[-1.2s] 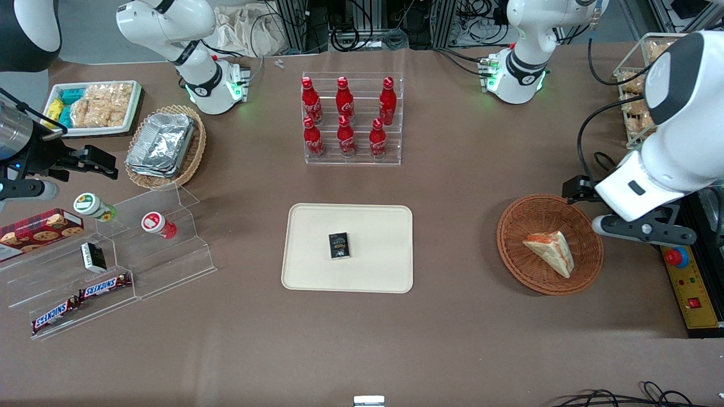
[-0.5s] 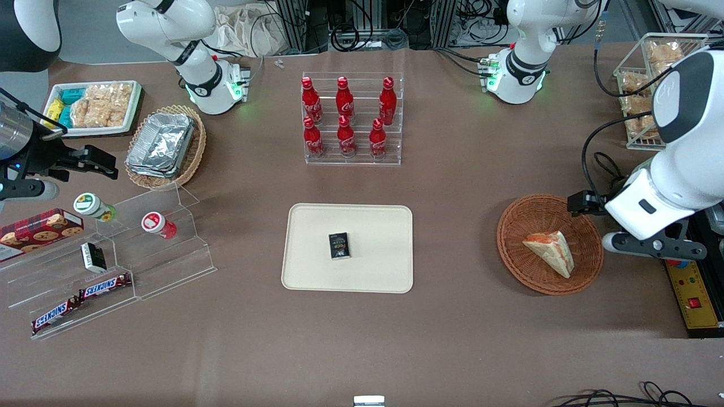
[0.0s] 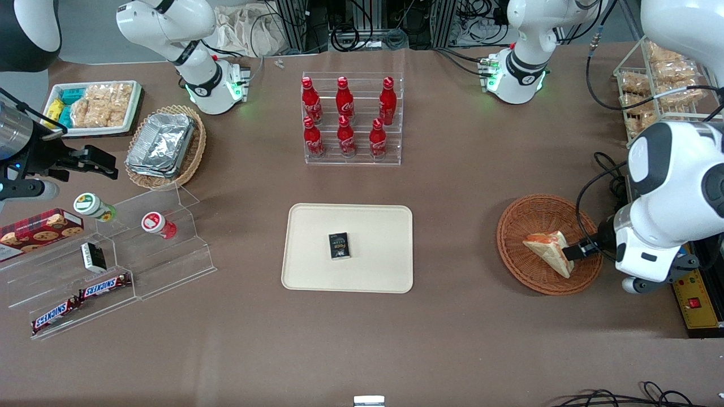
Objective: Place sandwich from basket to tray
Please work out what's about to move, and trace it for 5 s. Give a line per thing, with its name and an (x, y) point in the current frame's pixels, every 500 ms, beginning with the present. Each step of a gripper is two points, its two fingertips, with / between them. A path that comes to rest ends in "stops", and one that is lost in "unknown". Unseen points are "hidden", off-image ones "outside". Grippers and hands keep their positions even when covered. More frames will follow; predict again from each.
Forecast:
wrapped triangular sandwich: (551, 250) (551, 250) (551, 250) (552, 251) (548, 255) (518, 257) hidden hidden hidden (393, 265) (393, 265)
gripper: (571, 259)/(605, 242) (567, 267)/(589, 244) (553, 264)/(573, 241) (549, 261)/(564, 244) (561, 263)/(568, 255) (516, 258)/(523, 255) (410, 252)/(417, 251) (389, 263)/(395, 263) (381, 267)/(406, 268) (430, 273)/(466, 267) (489, 237)/(529, 230)

